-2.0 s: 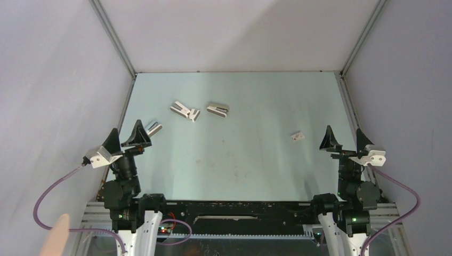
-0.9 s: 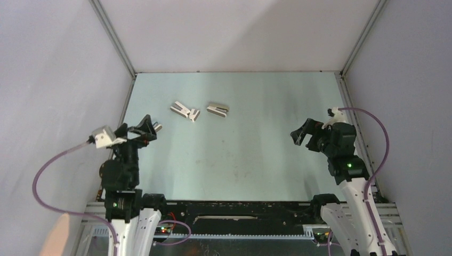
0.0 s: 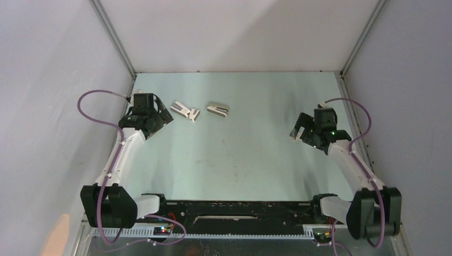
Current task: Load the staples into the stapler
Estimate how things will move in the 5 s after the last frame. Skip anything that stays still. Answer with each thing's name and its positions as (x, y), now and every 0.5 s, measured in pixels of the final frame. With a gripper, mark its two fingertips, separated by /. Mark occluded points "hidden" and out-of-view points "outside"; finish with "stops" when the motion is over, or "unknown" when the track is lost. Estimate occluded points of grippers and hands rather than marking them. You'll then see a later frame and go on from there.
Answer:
small white staple box: (297, 136) (297, 136) (297, 136) hidden hidden (295, 135) (293, 136) (290, 136) (277, 140) (248, 150) hidden
robot's left gripper: (150, 131)/(168, 119) (145, 135)/(164, 125) (145, 136)/(165, 126) (146, 136)/(165, 127) (147, 137)/(166, 128) (148, 135)/(167, 126) (149, 135)/(168, 126) (150, 135)/(169, 126) (152, 135)/(172, 126) (167, 140)/(185, 134) (180, 144)/(198, 140)
robot's right gripper: (291, 134)/(309, 142) (291, 129)/(308, 138) (291, 134)/(302, 141) (289, 137)/(293, 139) (288, 131)/(304, 136) (287, 125)/(303, 130) (281, 132)/(295, 134) (286, 135)/(295, 136) (278, 138)/(283, 137) (238, 155)/(242, 151) (237, 160)/(242, 152)

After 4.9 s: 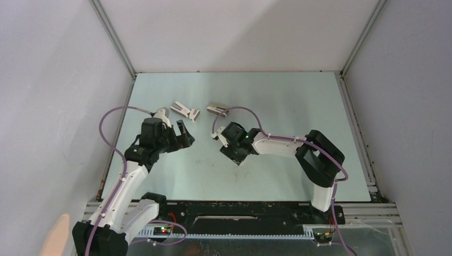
robot's left gripper: (176, 144)/(193, 139) (190, 146)/(207, 144) (212, 150)/(228, 151) (230, 141)/(245, 150) (234, 145)/(245, 155) (238, 149)/(244, 157) (240, 152)/(244, 157) stops
robot's right gripper: (236, 161)/(240, 154) (243, 156)/(250, 148) (254, 147)/(264, 143) (254, 142)/(263, 143) (252, 141)/(259, 144) (250, 141)/(256, 144) (248, 142)/(252, 145) (246, 145)/(249, 147) (244, 147)/(247, 149) (242, 148)/(245, 150) (243, 151)/(245, 154)

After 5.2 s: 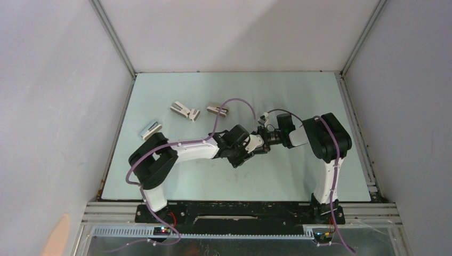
robot's left gripper: (237, 156)/(242, 164) (235, 156)/(239, 164) (234, 158)/(238, 164) (235, 158)/(237, 163) (235, 158)/(238, 163) (234, 153)/(240, 164) (210, 130)/(226, 134) (167, 138)/(181, 125) (151, 141)/(158, 125) (151, 139)/(154, 125) (154, 131)/(154, 128)
robot's right gripper: (245, 150)/(248, 152) (247, 150)/(248, 151) (248, 151)/(248, 151) (248, 151)/(248, 151) (255, 148)/(255, 148) (257, 146)/(260, 149) (261, 140)/(274, 141) (263, 139)/(281, 138) (262, 142)/(279, 139) stops

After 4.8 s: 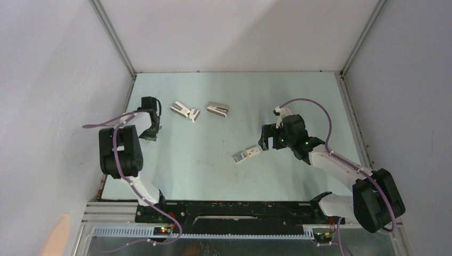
light blue and white stapler: (151, 129) (154, 129) (187, 134) (213, 139) (224, 141) (225, 142) (226, 141) (229, 139) (235, 139) (230, 138) (222, 142)
robot's left gripper: (152, 138)/(154, 126) (156, 130)/(156, 130) (179, 135)/(179, 135) (215, 144)/(215, 144) (223, 146)/(223, 146) (224, 145)/(224, 145) (220, 145)/(220, 145) (223, 146)/(223, 146) (228, 148)/(228, 148) (224, 146)/(224, 146) (213, 144)/(213, 144)
robot's right gripper: (259, 142)/(276, 139) (259, 142)/(276, 138) (253, 147)/(269, 142) (235, 148)/(249, 145) (226, 150)/(237, 150) (225, 147)/(230, 147) (229, 145)/(232, 145) (245, 135)/(248, 134) (253, 136)/(256, 135) (249, 133)/(252, 132) (243, 120)/(256, 118)

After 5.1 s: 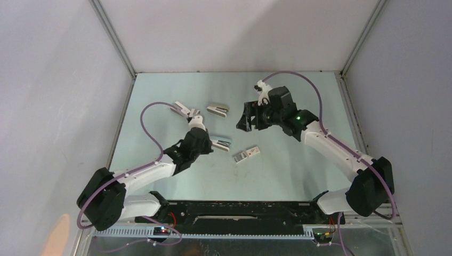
light blue and white stapler: (220, 144) (220, 144) (220, 144) (220, 144) (220, 144) (216, 146) (216, 145) (219, 143) (223, 142) (224, 140) (228, 136)
robot's left gripper: (211, 142)/(211, 142) (209, 152)/(220, 148) (212, 151)/(223, 144) (213, 150)/(224, 144) (216, 147)/(218, 145) (209, 151)/(213, 149) (213, 152)/(213, 152) (220, 146)/(220, 146) (224, 145)/(224, 145) (225, 144)/(225, 144) (227, 138)/(227, 138)
robot's right gripper: (238, 125)/(251, 122) (237, 134)/(250, 130) (248, 140)/(261, 138) (250, 139)/(263, 136) (249, 139)/(262, 136) (247, 140)/(259, 137) (236, 142)/(248, 140) (225, 144)/(235, 142) (224, 144)/(232, 143) (226, 144)/(230, 143) (238, 129)/(242, 128)

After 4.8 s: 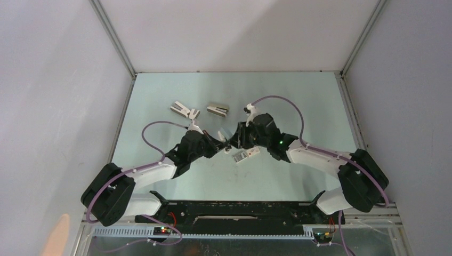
light blue and white stapler: (225, 139) (232, 132) (233, 132) (232, 132) (226, 131) (226, 131) (229, 132) (230, 131) (232, 135) (227, 149) (222, 159)
robot's left gripper: (226, 144)/(226, 144) (229, 138)/(229, 138) (232, 139)/(232, 139) (229, 139)/(229, 139) (221, 142)/(221, 142) (226, 141)/(226, 141) (229, 139)/(229, 139) (227, 141)/(229, 140) (205, 141)/(217, 138) (175, 140)/(192, 135) (156, 136)/(178, 135)
robot's right gripper: (230, 141)/(234, 140) (243, 124)/(247, 123) (248, 122)/(252, 120) (244, 120)/(249, 118) (240, 107)/(254, 104) (228, 131)/(243, 127) (222, 129)/(231, 126) (225, 127)/(228, 127) (229, 128)/(233, 127) (221, 148)/(224, 146) (216, 156)/(218, 153)

